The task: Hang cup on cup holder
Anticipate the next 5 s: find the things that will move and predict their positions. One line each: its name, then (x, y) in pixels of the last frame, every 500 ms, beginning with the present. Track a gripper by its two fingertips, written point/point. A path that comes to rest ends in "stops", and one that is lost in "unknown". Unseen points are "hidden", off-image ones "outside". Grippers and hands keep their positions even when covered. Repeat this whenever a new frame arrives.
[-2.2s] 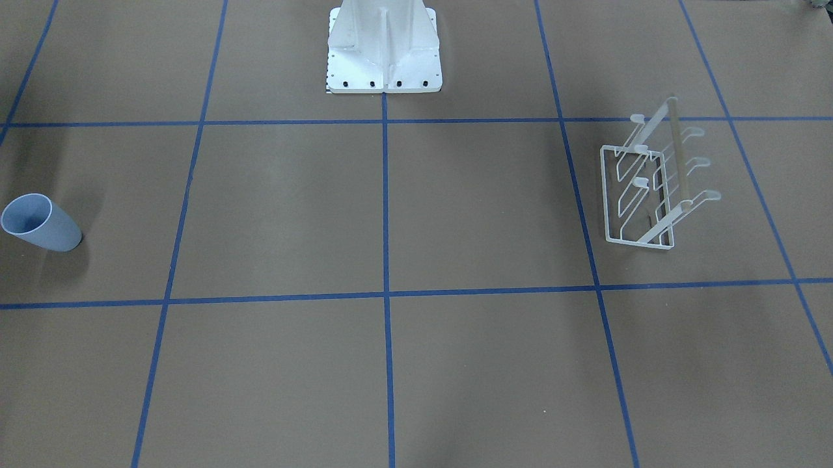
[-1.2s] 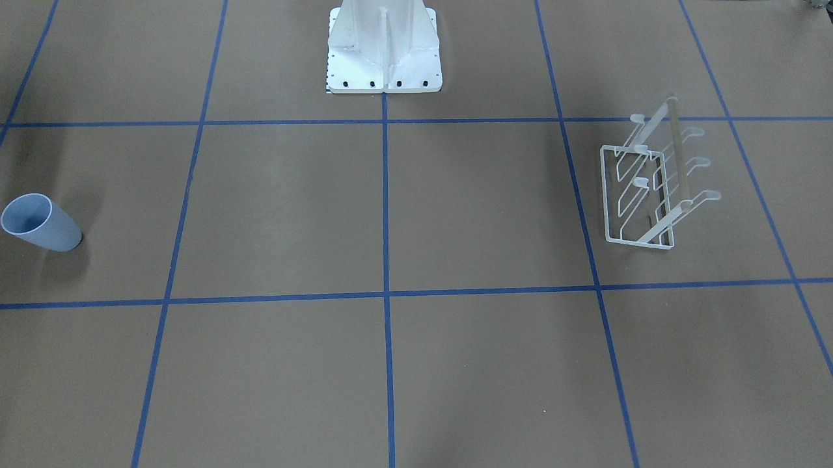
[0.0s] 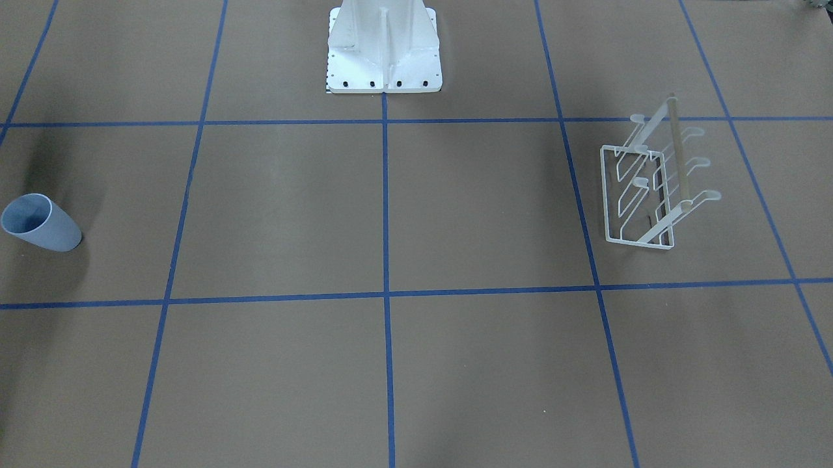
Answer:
light blue cup: (42, 224) (42, 224) (42, 224) (45, 222) (50, 220) (65, 212) (124, 183) (183, 154) (234, 109) (280, 53) hidden
robot's left gripper: outside outside outside outside outside outside outside (829, 182)/(786, 171) (692, 157)/(668, 133) (555, 106)/(534, 69) (443, 46)/outside
robot's right gripper: outside (9, 211)/outside (27, 210)/outside (34, 215)/(3, 232) (22, 222)/(20, 224) (40, 214)/(38, 215) (91, 202)/(89, 203) (151, 168)/(150, 170) (218, 113)/(217, 115) (264, 64)/(263, 67) (294, 23)/(294, 26)

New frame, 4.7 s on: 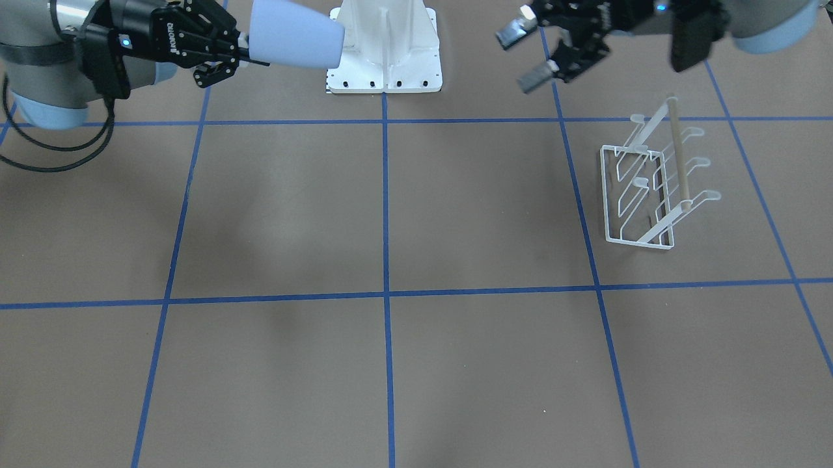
light blue cup: (295, 34) hidden hidden hidden hidden (331, 1) hidden hidden hidden hidden hidden
robot's left gripper: (506, 81)/(486, 39) (430, 38)/outside (408, 23)/outside (397, 15)/outside (385, 5)/outside outside outside outside outside outside (399, 37)/outside
robot's right gripper: (277, 50)/(277, 53) (299, 14)/(299, 17) outside outside/(317, 0) outside/(319, 1) (319, 1)/(319, 4) (319, 0)/(319, 4) outside/(325, 2) outside/(327, 22) outside/(297, 47) (200, 84)/(196, 142)

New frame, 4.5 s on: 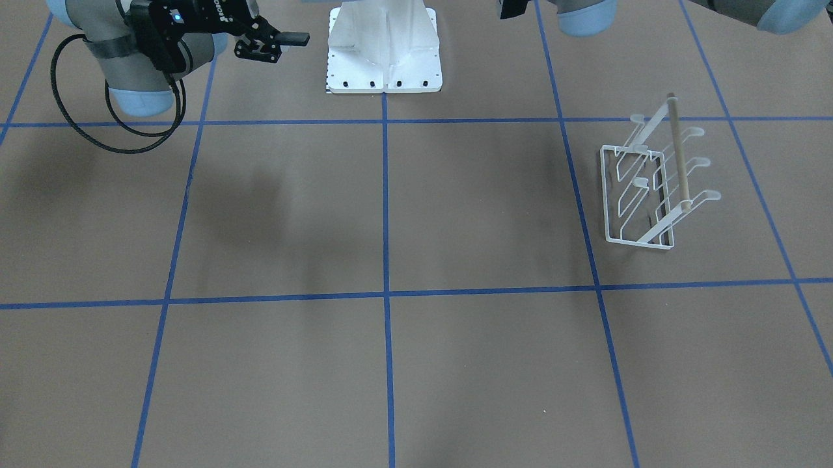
light blue cup: hidden hidden hidden (510, 124) (564, 130) (618, 136) (659, 143) (653, 153) (648, 164) (644, 172) (642, 176)
robot's left gripper: outside (401, 41)/(384, 2) (456, 106)/(427, 75) (541, 116)/(500, 96) (630, 118)/(580, 109) (685, 124)/(635, 122) (686, 134)/(639, 131) (676, 148)/(632, 145) (671, 160)/(627, 157) (670, 167)/(627, 164) (671, 172)/(629, 169)
robot's right gripper: outside/(293, 51) (194, 92)/(188, 148) (108, 202)/(74, 237) outside outside outside outside stops

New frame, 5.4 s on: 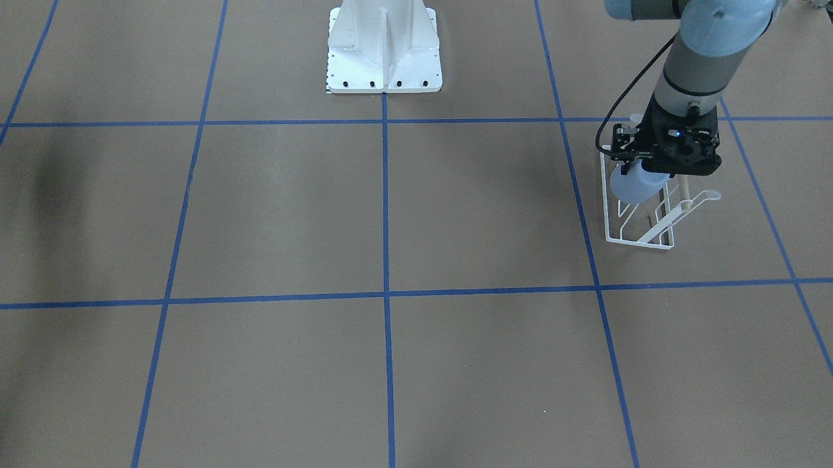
light blue cup: (640, 178) (634, 186) (627, 194) stops
robot's left gripper: (666, 174)/(625, 170) (667, 178)/(620, 174) (689, 179)/(632, 174) (750, 172)/(688, 167) outside/(811, 162) outside outside outside stops

